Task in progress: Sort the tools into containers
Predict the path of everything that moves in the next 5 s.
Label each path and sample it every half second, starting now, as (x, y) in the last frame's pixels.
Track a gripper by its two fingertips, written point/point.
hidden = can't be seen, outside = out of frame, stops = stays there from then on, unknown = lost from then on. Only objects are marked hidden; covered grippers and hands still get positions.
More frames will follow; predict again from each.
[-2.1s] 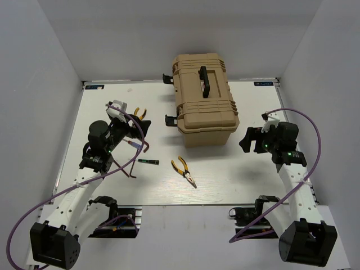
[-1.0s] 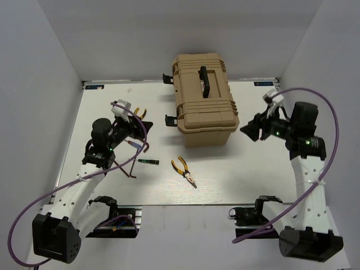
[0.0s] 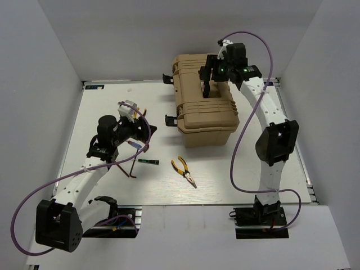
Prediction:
tan toolbox: (204, 100) (204, 100) (204, 101) (205, 100) (207, 98) (209, 96) (212, 95) (213, 94) (215, 94) (217, 93) (219, 95)
robot's left gripper: (144, 122)/(156, 127) (144, 122)/(156, 127) (147, 122)/(158, 127) (158, 110)/(167, 112) (167, 106)/(176, 106) (175, 106)/(185, 107) (179, 106)/(189, 108) (184, 109)/(194, 111) (185, 107)/(192, 109) (184, 106)/(190, 107) (183, 107)/(188, 108)
robot's right gripper: (201, 77)/(211, 77) (200, 81)/(204, 80) (200, 80)/(204, 79) (203, 79)/(206, 79) (216, 71)/(219, 73) (222, 68)/(224, 70) (228, 66)/(229, 68) (230, 65)/(230, 68) (234, 65)/(234, 67) (247, 65)/(247, 68) (258, 72)/(259, 75)

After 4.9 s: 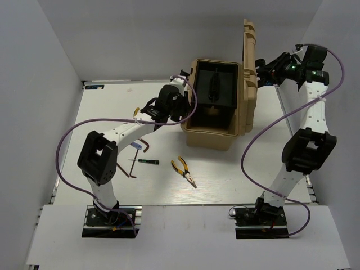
robot's left gripper: (183, 106)/(189, 107) (182, 108)/(187, 109) (180, 109)/(186, 109) (179, 109)/(185, 109) (176, 112)/(186, 113) (171, 101)/(180, 103) (169, 106)/(181, 109) (179, 104)/(190, 109) (181, 110)/(190, 115) (181, 109)/(188, 112) (181, 113)/(187, 113)
robot's right gripper: (257, 71)/(258, 73) (263, 77)/(265, 79) (268, 75)/(271, 80) (276, 80)/(280, 81) (287, 90)/(290, 90) (283, 79)/(289, 78) (271, 79)/(276, 75) (269, 83)/(275, 78) (268, 86)/(274, 80) (266, 89)/(272, 83) (264, 94)/(269, 89)

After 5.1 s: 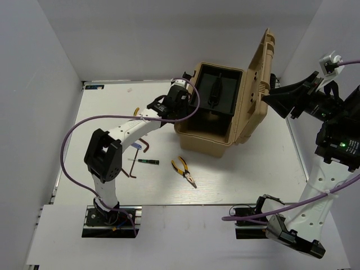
robot's left gripper: (181, 113)/(187, 113) (178, 115)/(185, 114) (173, 119)/(180, 118) (173, 119)/(181, 117) (169, 113)/(183, 110) (140, 102)/(159, 99) (125, 129)/(145, 126) (125, 135)/(145, 131) (125, 139)/(144, 135) (122, 147)/(138, 140) (117, 154)/(132, 146)
robot's right gripper: (263, 95)/(269, 90) (263, 96)/(269, 91) (263, 96)/(269, 91) (262, 98)/(269, 91) (259, 103)/(269, 92) (264, 83)/(270, 76) (272, 52)/(281, 53) (248, 64)/(257, 61) (195, 119)/(198, 113) (190, 176)/(191, 171) (183, 180)/(185, 174)

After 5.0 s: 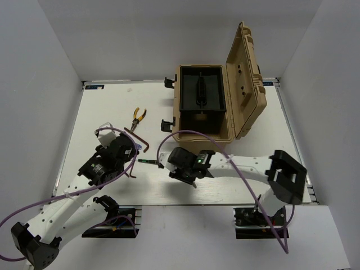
large yellow-handled pliers: (183, 171) (183, 171) (183, 171) (183, 173) (182, 176) (181, 180) (166, 159) (185, 126) (197, 120) (197, 128) (196, 133)
robot's left gripper: (117, 154)/(133, 146) (113, 158)/(129, 149) (113, 158)/(129, 149) (114, 159)/(129, 150) (113, 159)/(129, 150) (113, 159)/(129, 150) (109, 154)/(125, 144) (110, 152)/(126, 143) (122, 145)/(139, 140) (128, 134)/(140, 132) (128, 110)/(136, 109)
robot's right gripper: (185, 180)/(186, 174) (173, 177)/(175, 171) (175, 172)/(178, 167) (177, 174)/(179, 169) (175, 178)/(176, 176) (175, 186)/(175, 184) (156, 164)/(156, 162) (177, 123)/(177, 122) (190, 120)/(190, 118) (188, 127)/(188, 118) (189, 125)/(191, 119)

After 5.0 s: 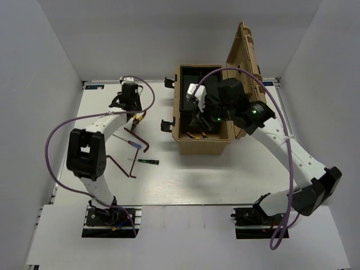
small yellow-handled pliers: (138, 119) (138, 119) (138, 119) (138, 117) (151, 112) (173, 109) (194, 108) (204, 127) (205, 134) stops
robot's left gripper: (128, 108)/(136, 107) (133, 113)/(139, 112) (132, 115)/(135, 114) (133, 115)/(135, 114) (132, 87)/(134, 87) (171, 83)/(172, 84) (196, 100)/(197, 101) (195, 107)/(202, 109) (162, 105)/(169, 106) (130, 155)/(140, 150) (130, 144)/(136, 139)
robot's right gripper: (190, 124)/(191, 121) (192, 130)/(192, 130) (192, 130)/(192, 130) (192, 132)/(192, 132) (193, 132)/(193, 132) (207, 114)/(207, 114) (212, 106)/(212, 106) (214, 105)/(214, 105) (198, 119)/(198, 119) (166, 120)/(166, 120) (164, 125)/(164, 125)

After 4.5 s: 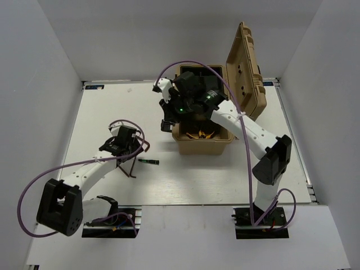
blue-handled screwdriver: hidden hidden (130, 142) (131, 141) (132, 135) (151, 95) (163, 76) hidden hidden (191, 94) (191, 94)
robot's left gripper: (130, 154)/(139, 149) (130, 144)/(137, 139) (130, 146)/(137, 141) (133, 144)/(135, 142) (130, 140)/(132, 138) (145, 100)/(148, 99) (186, 78)/(188, 78) (188, 86)/(193, 85) (186, 84)/(186, 84) (103, 130)/(121, 123) (80, 158)/(96, 146)
robot's right gripper: (165, 120)/(165, 120) (165, 126)/(165, 126) (167, 129)/(167, 129) (171, 128)/(171, 128) (174, 131)/(177, 126) (189, 114)/(189, 114) (207, 100)/(207, 100) (210, 101)/(210, 101) (190, 122)/(191, 119) (151, 160)/(151, 154) (151, 165)/(152, 159)

